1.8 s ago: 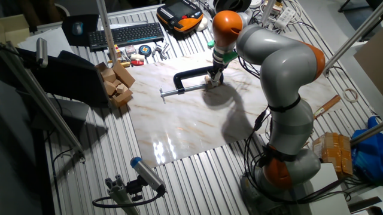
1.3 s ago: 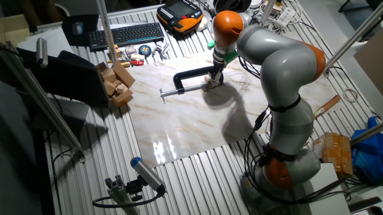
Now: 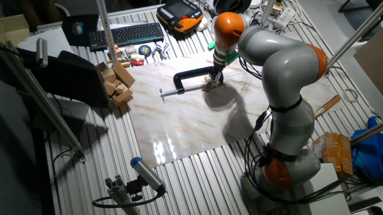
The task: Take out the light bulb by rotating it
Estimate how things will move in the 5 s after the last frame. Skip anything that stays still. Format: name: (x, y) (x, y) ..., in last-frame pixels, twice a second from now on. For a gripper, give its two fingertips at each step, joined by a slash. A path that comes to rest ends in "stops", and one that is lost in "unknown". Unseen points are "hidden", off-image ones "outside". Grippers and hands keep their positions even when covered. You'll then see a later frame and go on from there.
gripper: (213, 79)/(218, 74) (213, 79)/(218, 74) (212, 79)/(218, 74) (211, 78)/(220, 72) (210, 76)/(220, 71) (210, 74)/(221, 71) (210, 73)/(221, 71) (208, 72)/(223, 72) stops

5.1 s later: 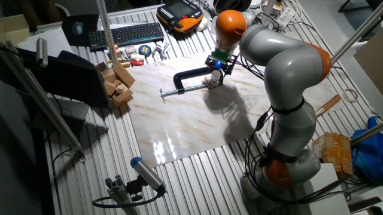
gripper: (209, 69)/(223, 76) (210, 69)/(222, 77) (211, 69)/(221, 77) (212, 69)/(219, 78) (213, 68)/(219, 78) (214, 68)/(218, 78) (215, 68)/(217, 78) (216, 68)/(216, 78) (217, 68)/(215, 78) (218, 69)/(214, 78) (218, 72)/(214, 77)

